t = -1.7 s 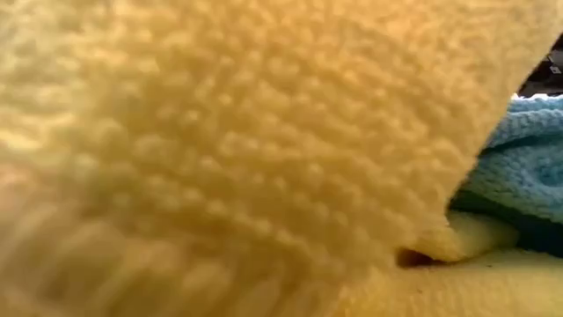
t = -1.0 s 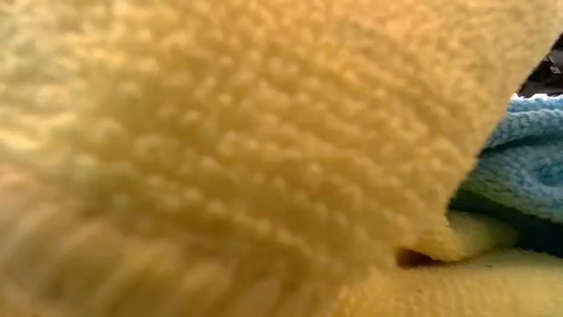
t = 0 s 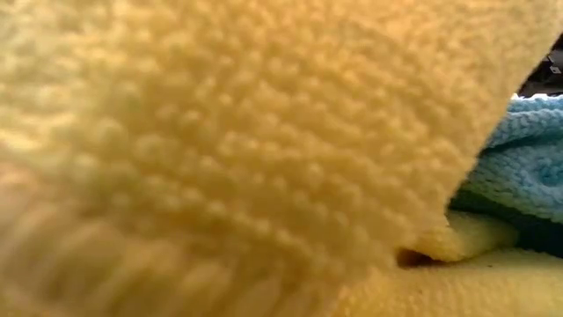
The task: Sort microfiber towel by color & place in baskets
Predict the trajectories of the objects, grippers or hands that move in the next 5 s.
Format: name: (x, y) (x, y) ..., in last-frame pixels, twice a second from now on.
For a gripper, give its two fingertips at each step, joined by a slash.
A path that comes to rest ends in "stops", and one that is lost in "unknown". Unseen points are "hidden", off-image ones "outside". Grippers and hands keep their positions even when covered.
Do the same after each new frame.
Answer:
robot's left gripper: (144, 73)/(135, 64) (144, 73)/(135, 64) (144, 74)/(135, 64) (144, 73)/(135, 63) (144, 75)/(135, 63) (144, 75)/(135, 63) (151, 72)/(148, 65) (143, 48)/(150, 43) (151, 93)/(162, 92) (144, 149)/(156, 149) (142, 172)/(145, 173)

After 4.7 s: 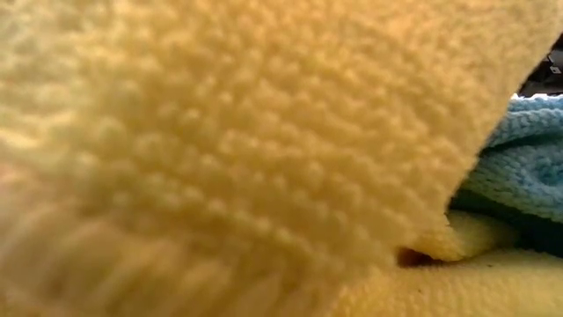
robot's left gripper: (142, 163)/(153, 164) (150, 165)/(151, 165) (167, 103)/(167, 103) (187, 61)/(187, 61) (230, 2)/(230, 2) (300, 0)/(300, 0) (303, 103)/(303, 103) (307, 159)/(309, 158) (304, 154)/(315, 153) (296, 97)/(304, 92) (260, 96)/(262, 92)

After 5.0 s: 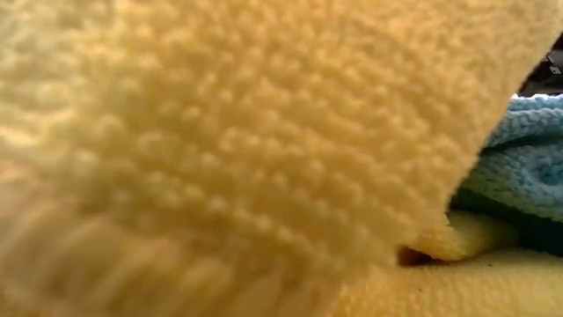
robot's left gripper: (260, 96)/(262, 92) (188, 72)/(187, 64) (154, 94)/(150, 89) (148, 116)/(143, 112) (152, 113)/(149, 108) (158, 103)/(154, 97) stops
robot's right gripper: (456, 70)/(456, 70) (456, 70)/(456, 70) (456, 70)/(456, 70) (445, 76)/(445, 76) (436, 93)/(436, 93) (439, 111)/(439, 111) (471, 148)/(474, 150) (480, 178)/(485, 177) (490, 212)/(491, 210) (500, 161)/(501, 161) (468, 83)/(468, 83)

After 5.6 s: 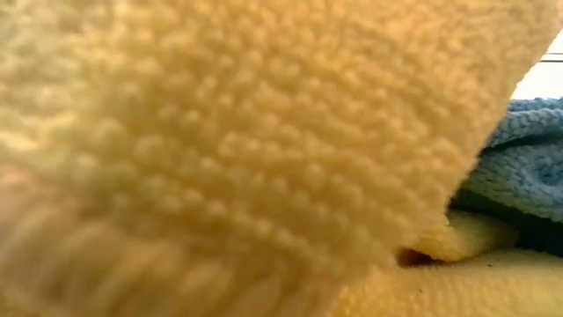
robot's left gripper: (157, 103)/(153, 97) (157, 103)/(152, 97) (157, 103)/(152, 97) (157, 103)/(153, 97) (157, 102)/(153, 97) (157, 103)/(153, 97) (157, 103)/(153, 97) (157, 103)/(153, 97) (140, 119)/(139, 113) (89, 149)/(87, 147) (70, 180)/(69, 181)
robot's right gripper: outside outside (363, 11)/(363, 11) (370, 121)/(370, 121) (361, 168)/(361, 168) (352, 197)/(353, 196) (345, 143)/(348, 145) (377, 85)/(379, 92) (415, 102)/(419, 109) (417, 110)/(421, 116) (417, 110)/(421, 116)

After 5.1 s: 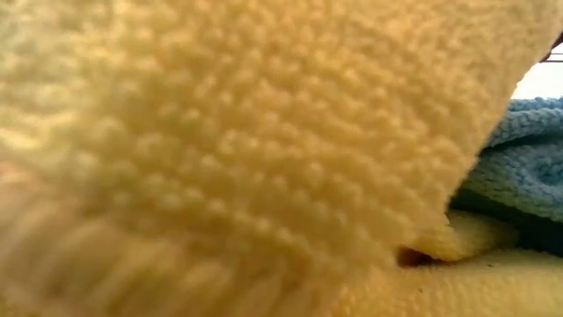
robot's left gripper: (70, 176)/(69, 177) (137, 60)/(137, 60) (235, 21)/(235, 21) (286, 63)/(286, 63) (291, 138)/(291, 138) (288, 173)/(289, 173) (281, 167)/(287, 169) (286, 118)/(291, 118) (260, 99)/(263, 95) (189, 80)/(190, 74) (158, 92)/(157, 85)
robot's right gripper: (417, 110)/(421, 116) (417, 111)/(422, 117) (418, 111)/(422, 117) (419, 113)/(423, 118) (419, 113)/(423, 118) (420, 114)/(423, 119) (421, 116)/(425, 121) (421, 116)/(425, 121) (421, 116)/(425, 121) (421, 116)/(425, 121) (430, 109)/(431, 117)

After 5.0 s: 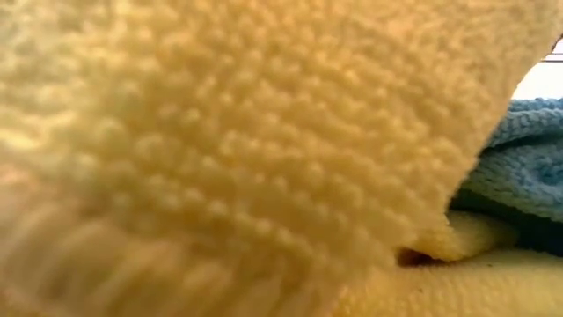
robot's right gripper: (430, 109)/(431, 117) (542, 50)/(542, 51) outside outside outside outside outside (385, 6)/(385, 6) (336, 77)/(336, 77) (317, 141)/(317, 141) (320, 181)/(322, 180)

